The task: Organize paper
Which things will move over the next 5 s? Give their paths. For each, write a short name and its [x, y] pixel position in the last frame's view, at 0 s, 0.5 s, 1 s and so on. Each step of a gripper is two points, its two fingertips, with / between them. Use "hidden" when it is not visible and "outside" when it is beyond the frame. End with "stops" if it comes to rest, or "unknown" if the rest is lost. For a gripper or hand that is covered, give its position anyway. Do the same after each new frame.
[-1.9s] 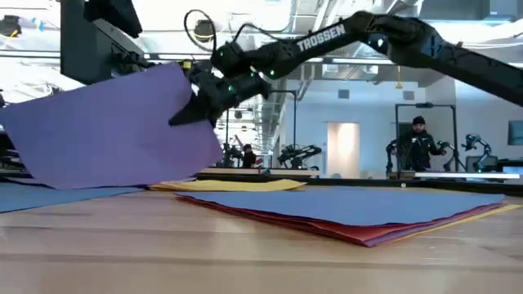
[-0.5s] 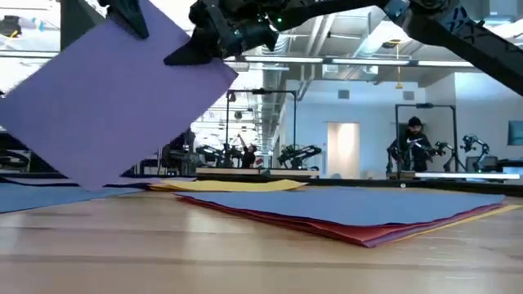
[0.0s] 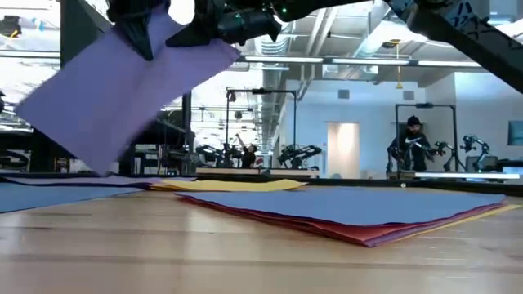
purple paper sheet: [123, 88] [96, 128] [88, 147] [105, 154] [106, 158] [104, 159] [102, 158] [101, 166] [98, 179] stops
left gripper: [150, 60]/[149, 56] [131, 95]/[131, 90] [123, 124]/[124, 119] [137, 133]/[137, 128] [133, 144]/[133, 139] [131, 143]/[132, 139] [130, 134]/[134, 130] [129, 114]/[135, 110] [142, 87]/[144, 84] [179, 71]/[173, 69] [230, 101]/[232, 97]
right gripper: [165, 43]/[170, 42] [219, 91]/[226, 105] [239, 102]/[246, 115] [239, 103]/[246, 115] [238, 102]/[244, 115] [238, 102]/[244, 115] [237, 102]/[244, 115] [241, 90]/[246, 106] [269, 59]/[273, 76] [318, 45]/[327, 59] [352, 125]/[366, 134]

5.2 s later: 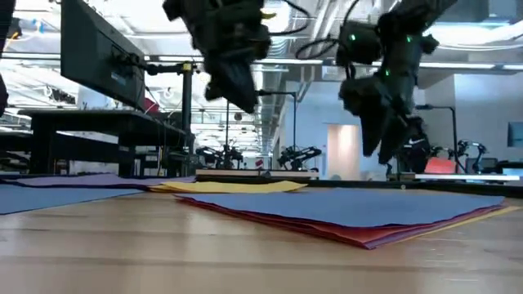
blue paper sheet: [350, 203] [350, 203] [355, 201] [363, 196] [371, 192] [364, 192] [348, 200] [337, 210] [336, 209] [335, 207] [332, 206]
stack of colored paper: [351, 213] [351, 213] [352, 213] [354, 214] [356, 214] [346, 216] [338, 218] [336, 219] [334, 219] [330, 218] [327, 217]
left gripper: [250, 114]/[255, 109] [278, 176]/[289, 172] [291, 201]/[304, 198] [293, 201]/[307, 198] [295, 201]/[309, 198] [308, 177]/[322, 171] [318, 158]/[330, 151] [314, 178]/[327, 172] [318, 199]/[331, 192] stops
right gripper: [366, 157]/[382, 164] [379, 181]/[392, 185] [383, 179]/[394, 185] [380, 161]/[391, 170] [377, 143]/[387, 156] [371, 132]/[381, 147] [365, 127]/[378, 145] [369, 143]/[383, 160] [380, 173]/[395, 184] [388, 181]/[405, 187] [388, 171]/[404, 182]

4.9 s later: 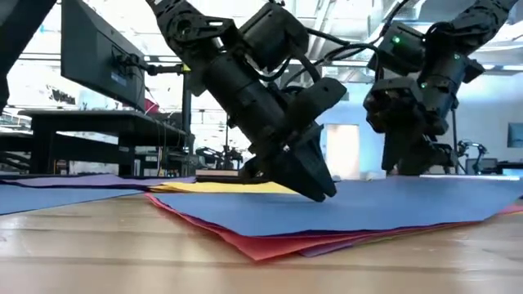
blue paper sheet: [333, 205] [325, 209] [325, 209] [325, 209] [325, 210] [320, 211] [317, 211] [316, 210] [322, 206] [331, 201] [338, 197]
stack of colored paper: [328, 217] [322, 217] [322, 217] [321, 217] [320, 217] [311, 218] [305, 219] [303, 218] [298, 216] [292, 212] [289, 209]
left gripper: [320, 202]/[333, 195] [321, 202]/[334, 196] [322, 202]/[335, 195] [323, 201]/[336, 194] [324, 201]/[337, 194] [327, 196]/[340, 188] [329, 196]/[342, 189] [329, 201]/[342, 197] [333, 203]/[347, 201] [338, 203]/[352, 200] [339, 203]/[353, 200]
right gripper: [385, 171]/[402, 181] [399, 174]/[413, 186] [391, 159]/[403, 176] [394, 170]/[409, 187] [397, 181]/[414, 198] [394, 181]/[410, 199] [391, 181]/[408, 199] [391, 181]/[408, 198] [391, 182]/[408, 196] [392, 180]/[407, 192] [393, 170]/[404, 180]

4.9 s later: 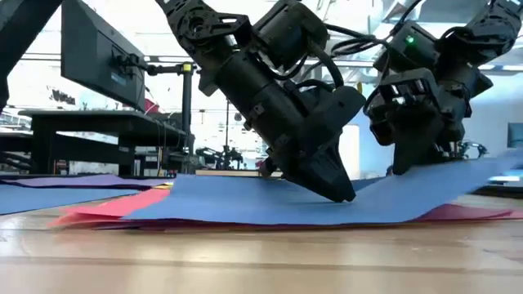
blue paper sheet: [335, 198] [350, 194] [359, 198] [361, 201] [352, 190] [342, 176] [314, 148] [284, 115] [262, 90] [248, 75] [233, 59]
left gripper: [338, 203]/[352, 200] [341, 203]/[355, 199] [347, 201]/[360, 195] [348, 200]/[361, 194] [323, 165]/[334, 159] [293, 120]/[301, 115] [238, 52]/[242, 47] [216, 24]/[217, 9] [221, 20]/[220, 2] [231, 13]/[227, 2] [240, 6]/[235, 2]
right gripper: [396, 174]/[406, 184] [380, 154]/[396, 167] [377, 154]/[395, 166] [383, 159]/[394, 164] [382, 149]/[388, 149] [378, 134]/[382, 131] [354, 87]/[358, 84] [325, 43]/[329, 40] [311, 25]/[318, 26] [311, 23]/[321, 30] [311, 20]/[325, 34]

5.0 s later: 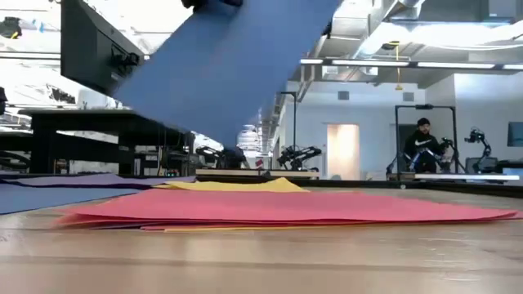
blue paper sheet: [233, 59] [177, 64] [121, 69] [95, 73] [69, 76] [49, 90] [38, 119] [27, 149] [26, 162] [28, 178] [33, 188]
left gripper: [240, 6]/[235, 2] [201, 18]/[198, 13] [162, 31]/[160, 25] [131, 30]/[129, 24] [100, 29]/[99, 23] [69, 38]/[68, 32] [38, 63]/[37, 59] [6, 89]/[6, 85] outside outside outside
right gripper: [311, 20]/[325, 34] [323, 34]/[332, 51] [335, 47]/[338, 69] [331, 56]/[337, 77] [328, 64]/[335, 86] [325, 69]/[334, 90] [323, 68]/[333, 89] [322, 67]/[332, 88] [323, 64]/[332, 86] [322, 73]/[326, 95] [220, 105]/[226, 119]

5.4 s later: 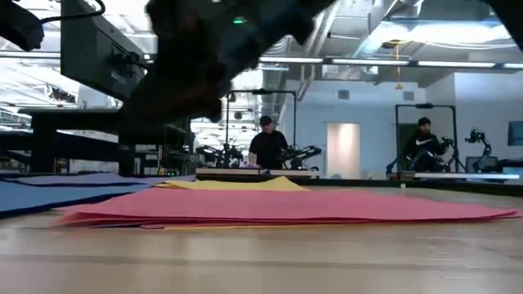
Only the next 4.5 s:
left gripper: outside outside outside outside outside outside outside outside [57, 100]/[67, 94] [23, 160]/[29, 151]
right gripper: [119, 135]/[127, 140] [68, 175]/[76, 180] [55, 199]/[62, 204] [61, 194]/[67, 199] [39, 198]/[43, 204] [17, 202]/[19, 208] [0, 193]/[0, 200] [89, 73]/[92, 81] outside outside

